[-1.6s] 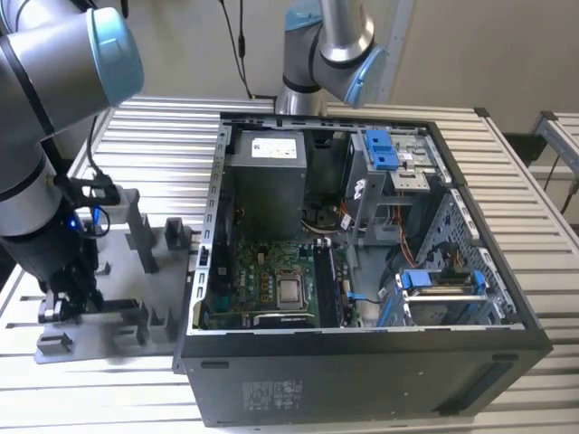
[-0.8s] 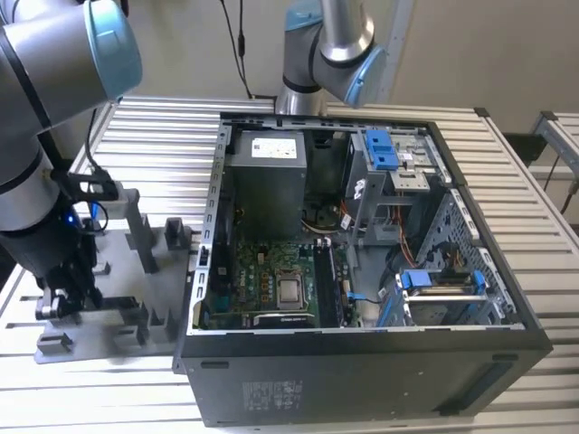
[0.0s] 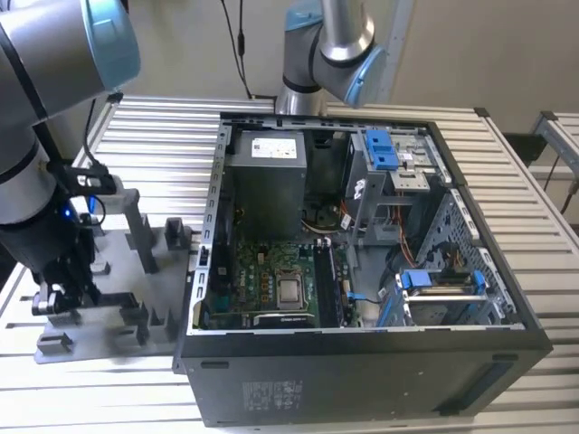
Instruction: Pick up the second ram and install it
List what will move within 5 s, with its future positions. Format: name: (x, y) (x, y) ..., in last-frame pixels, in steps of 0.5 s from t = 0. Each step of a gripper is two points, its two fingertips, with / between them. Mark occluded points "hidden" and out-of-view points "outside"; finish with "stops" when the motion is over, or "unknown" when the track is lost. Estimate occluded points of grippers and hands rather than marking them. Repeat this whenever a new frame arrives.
RAM stick with white label: (91, 301) (91, 298) (90, 296) (88, 293) (87, 290) (85, 288) (83, 285) (82, 282) (80, 278) (78, 276) (77, 273)
black two-finger gripper: (91, 300)/(92, 296) (90, 297)/(91, 293) (89, 295)/(90, 290) (88, 292)/(88, 288) (86, 290)/(87, 285) (85, 287)/(85, 283) (83, 284)/(83, 280) (81, 281)/(82, 276) (79, 277)/(80, 273) (77, 275)/(78, 270) (76, 272)/(77, 268)

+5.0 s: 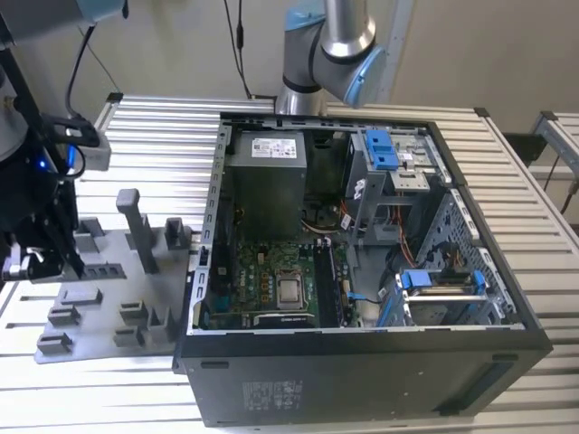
RAM stick with white label: (77, 273) (75, 271) (74, 268) (72, 266) (71, 264) (69, 261) (67, 259) (65, 256) (62, 251) (59, 246) (57, 241)
black two-finger gripper: (76, 272)/(77, 268) (74, 270)/(75, 265) (73, 268)/(74, 263) (71, 265)/(72, 260) (70, 263)/(71, 258) (68, 260)/(69, 256) (66, 257)/(67, 253) (64, 254)/(65, 250) (61, 249)/(62, 245) (58, 244)/(59, 240) (55, 239)/(57, 235)

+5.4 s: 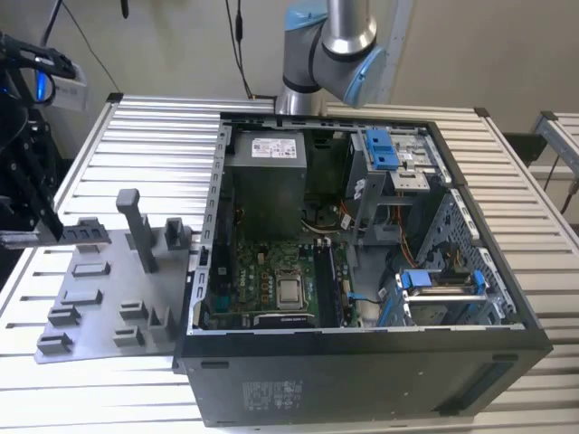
RAM stick with white label: (54, 237) (51, 232) (49, 227) (46, 222) (43, 217) (40, 212) (37, 208) (35, 203) (32, 199) (29, 193) (27, 188)
black two-finger gripper: (52, 235)/(54, 231) (49, 230)/(51, 226) (46, 225)/(48, 221) (43, 220)/(45, 216) (40, 215)/(42, 211) (37, 211)/(39, 206) (35, 206)/(36, 202) (32, 202)/(34, 197) (29, 197)/(31, 192) (26, 191)/(27, 187) (23, 186)/(25, 181)

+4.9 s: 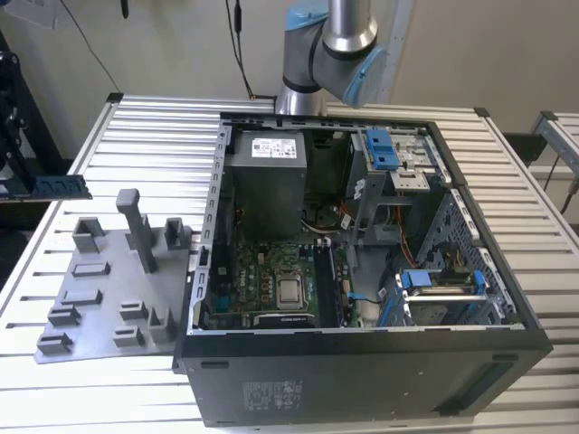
RAM stick with white label: (27, 189) (25, 184) (24, 182) (24, 182) (33, 182) (41, 182) (50, 182) (58, 182) (66, 182) (74, 182) (81, 182)
black two-finger gripper: (24, 187)/(25, 183) (21, 182)/(23, 178) (20, 180)/(22, 175) (21, 180)/(23, 175) (29, 180)/(31, 175) (38, 180)/(40, 175) (47, 180)/(49, 175) (56, 180)/(57, 175) (64, 180)/(66, 175) (72, 180)/(74, 175) (80, 180)/(81, 175)

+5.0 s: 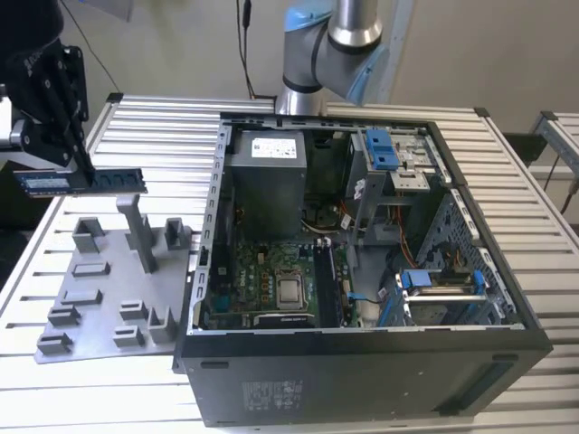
RAM stick with white label: (81, 182) (87, 182) (94, 182) (101, 182) (108, 182) (114, 182) (121, 182) (128, 182) (135, 182) (142, 182) (148, 182)
black two-finger gripper: (80, 180)/(81, 175) (87, 180)/(89, 175) (94, 180)/(96, 175) (101, 180)/(103, 175) (108, 180)/(110, 175) (114, 180)/(116, 175) (121, 180)/(123, 175) (128, 180)/(130, 175) (135, 180)/(137, 175) (142, 180)/(143, 175) (148, 180)/(150, 175)

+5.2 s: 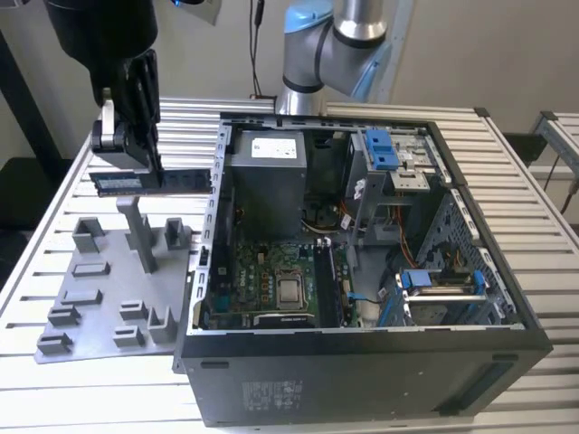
RAM stick with white label: (151, 183) (158, 183) (165, 183) (172, 183) (183, 183) (196, 183) (209, 183) (220, 183) (231, 183) (243, 183) (252, 183)
black two-finger gripper: (151, 180)/(153, 175) (159, 180)/(160, 175) (166, 180)/(167, 175) (173, 180)/(174, 175) (184, 180)/(185, 176) (196, 180)/(197, 176) (209, 181)/(210, 176) (221, 181)/(221, 176) (232, 181)/(233, 176) (244, 181)/(244, 176) (253, 181)/(253, 176)

